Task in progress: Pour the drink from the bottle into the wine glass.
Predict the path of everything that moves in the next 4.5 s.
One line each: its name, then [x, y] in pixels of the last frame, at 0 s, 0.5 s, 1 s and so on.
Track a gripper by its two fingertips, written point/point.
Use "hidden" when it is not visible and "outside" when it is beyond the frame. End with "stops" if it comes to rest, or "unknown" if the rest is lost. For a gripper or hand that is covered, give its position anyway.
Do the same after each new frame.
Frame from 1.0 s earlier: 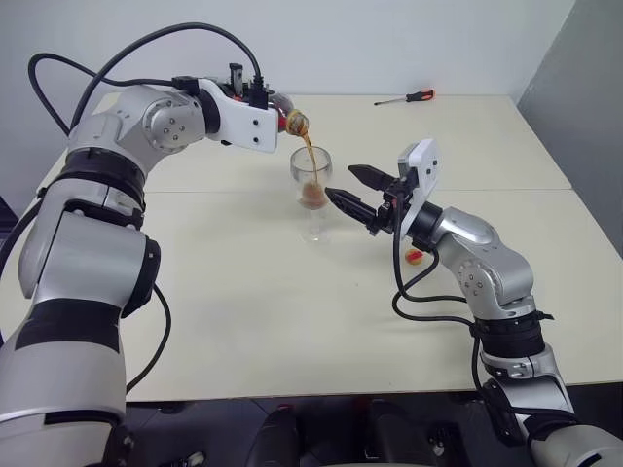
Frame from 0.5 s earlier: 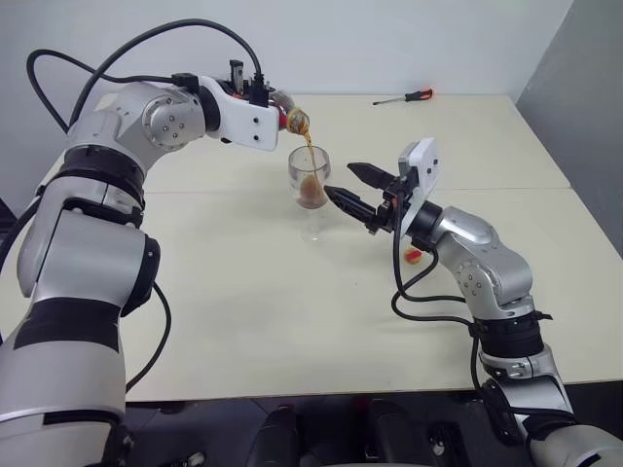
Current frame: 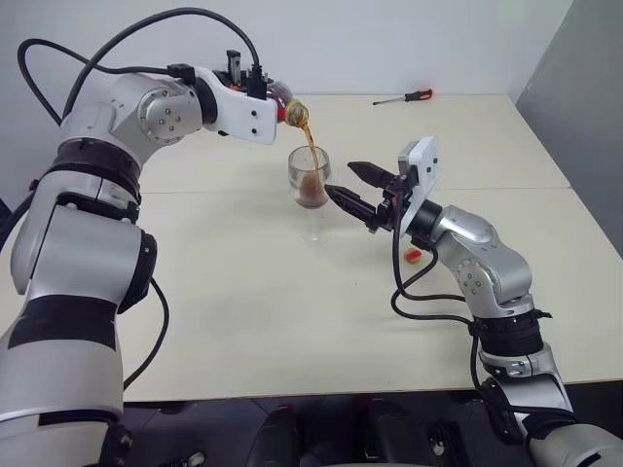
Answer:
plastic drink bottle with red label: [262, 97] [256, 98] [253, 98] [258, 99] [265, 91] [225, 95] [192, 168] [193, 199] [194, 207] [195, 208]
left gripper: [267, 81]/[258, 113] [263, 81]/[252, 113] [261, 81]/[249, 113] [262, 82]/[254, 114] [256, 76]/[266, 106] [208, 90]/[244, 99] [178, 167]/[211, 163] [179, 196]/[211, 192] [176, 202]/[215, 199] [172, 202]/[223, 200]
right gripper: [324, 185]/[347, 163] [325, 185]/[348, 164] [324, 183]/[347, 162] [325, 184]/[349, 162] [325, 185]/[349, 163] [333, 233]/[351, 201] [338, 255]/[356, 223] [335, 258]/[355, 226] [335, 249]/[356, 220] [335, 243]/[356, 215]

